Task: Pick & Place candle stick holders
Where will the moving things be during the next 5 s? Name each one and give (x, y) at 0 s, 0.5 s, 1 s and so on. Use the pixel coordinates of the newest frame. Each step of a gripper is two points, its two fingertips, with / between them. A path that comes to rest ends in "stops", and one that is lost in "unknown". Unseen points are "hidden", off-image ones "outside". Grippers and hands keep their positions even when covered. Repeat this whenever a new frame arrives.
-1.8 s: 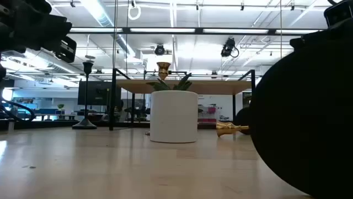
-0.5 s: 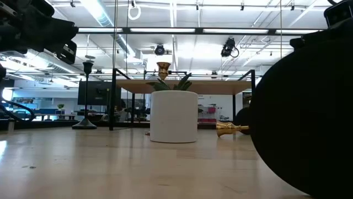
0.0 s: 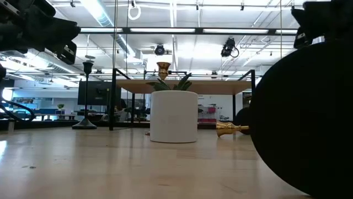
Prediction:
gold candlestick holder: (163, 99) (163, 99) (163, 99) (163, 99) (163, 99) (163, 99) (164, 91) (162, 71) (154, 26) (162, 30) (183, 55)
robot's left gripper: (80, 30)/(77, 27) (88, 32)/(85, 29) (111, 41)/(106, 32) (145, 61)/(144, 56) (156, 82)/(159, 79) (164, 94)/(168, 91) (167, 94)/(167, 94) (167, 61)/(168, 60) (156, 20)/(156, 19) (167, 29)/(167, 29) (189, 53)/(189, 53)
robot's right gripper: (302, 2)/(293, 9) (286, 15)/(281, 21) (279, 21)/(276, 26) (280, 19)/(276, 24) (280, 20)/(276, 25) stops

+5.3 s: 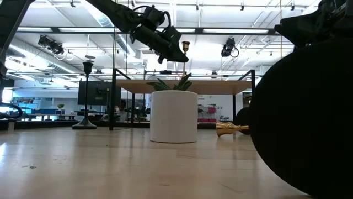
robot's left gripper: (188, 59)/(188, 59) (185, 64)/(185, 64) (186, 63)/(186, 63) (184, 66)/(186, 64) (175, 61)/(179, 58) (139, 60)/(143, 57) (106, 43)/(110, 40) (77, 61)/(82, 57) (76, 72)/(83, 68) (84, 83)/(91, 80) (88, 90)/(95, 87)

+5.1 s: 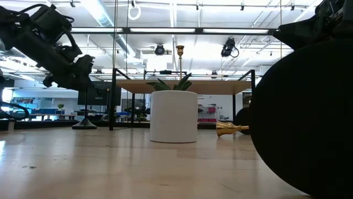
black candlestick holder: (86, 96) (89, 96) (90, 83) (95, 39) (124, 31) (140, 40) (145, 46) (145, 50) stops
robot's left gripper: (88, 90)/(94, 88) (91, 89)/(92, 89) (94, 79)/(94, 79) (94, 23)/(94, 23) (126, 21)/(126, 21) (145, 33)/(145, 33) (147, 41)/(147, 41) (148, 45)/(148, 45) (147, 46)/(148, 46) (147, 46)/(147, 46) (144, 46)/(146, 44)

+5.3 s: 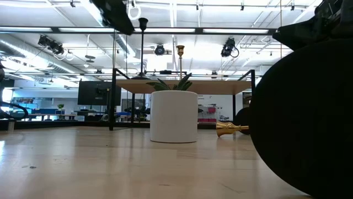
robot's left gripper: (132, 35)/(134, 32) (104, 10)/outside outside outside outside outside outside outside outside outside outside

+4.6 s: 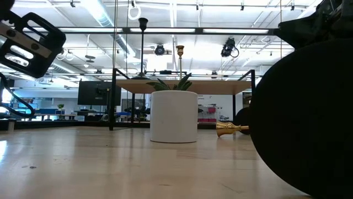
gold candlestick holder: hidden (62, 6) hidden hidden hidden (125, 2) (134, 17) (142, 34) (146, 48) (148, 60) (148, 62)
robot's left gripper: outside outside outside outside outside outside (136, 17)/(136, 17) (148, 36)/(148, 36) (154, 47)/(154, 47) (153, 59)/(153, 59) (153, 59)/(153, 59)

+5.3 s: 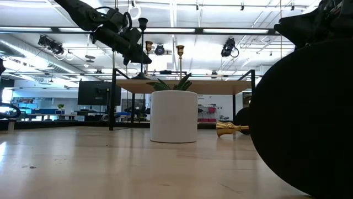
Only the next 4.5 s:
robot's left gripper: (152, 61)/(152, 61) (153, 65)/(153, 65) (153, 66)/(153, 66) (152, 68)/(153, 67) (151, 67)/(153, 64) (140, 57)/(143, 54) (124, 37)/(125, 30) (127, 12)/outside (136, 12)/outside (142, 14)/outside
robot's right gripper: (277, 22)/(274, 27) (277, 22)/(274, 27) (277, 22)/(274, 27) (277, 22)/(274, 27) (277, 22)/(274, 27) (277, 22)/(274, 27) (277, 22)/(274, 27) (278, 21)/(275, 26) (274, 35)/(271, 40) (280, 56)/(281, 60)

